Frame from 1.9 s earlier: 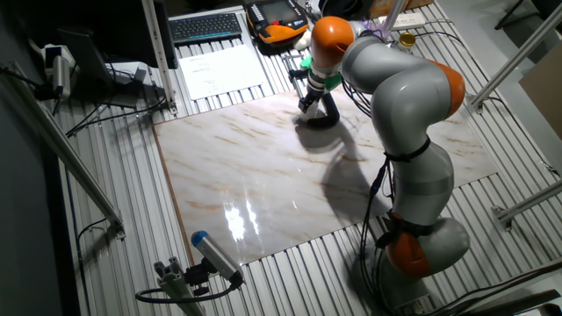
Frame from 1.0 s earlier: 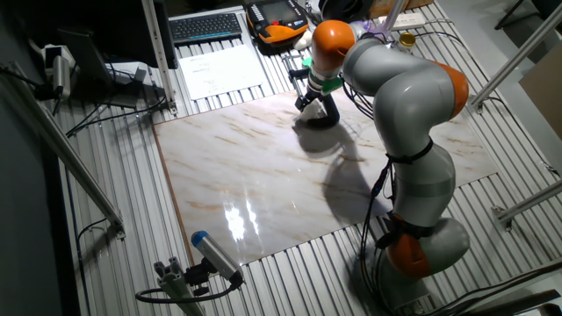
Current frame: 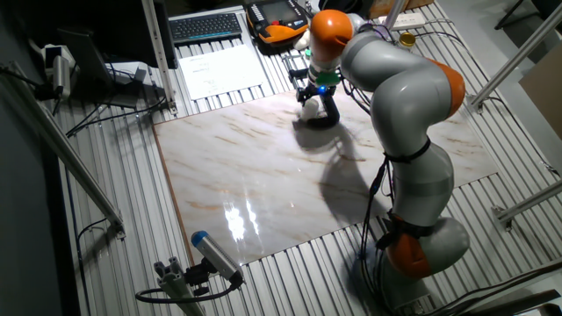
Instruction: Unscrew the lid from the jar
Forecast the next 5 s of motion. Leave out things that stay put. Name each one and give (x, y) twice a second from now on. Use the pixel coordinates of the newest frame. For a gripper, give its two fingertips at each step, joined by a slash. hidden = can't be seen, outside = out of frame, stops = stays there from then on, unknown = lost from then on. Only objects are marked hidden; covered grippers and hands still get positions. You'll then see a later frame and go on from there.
gripper: (303, 103)/(321, 100) (304, 101)/(321, 102) (304, 100)/(321, 103) (305, 99)/(320, 104) (307, 99)/(318, 104) (308, 99)/(318, 105) (306, 96)/(319, 108) (307, 93)/(320, 109) (309, 94)/(317, 109) stops

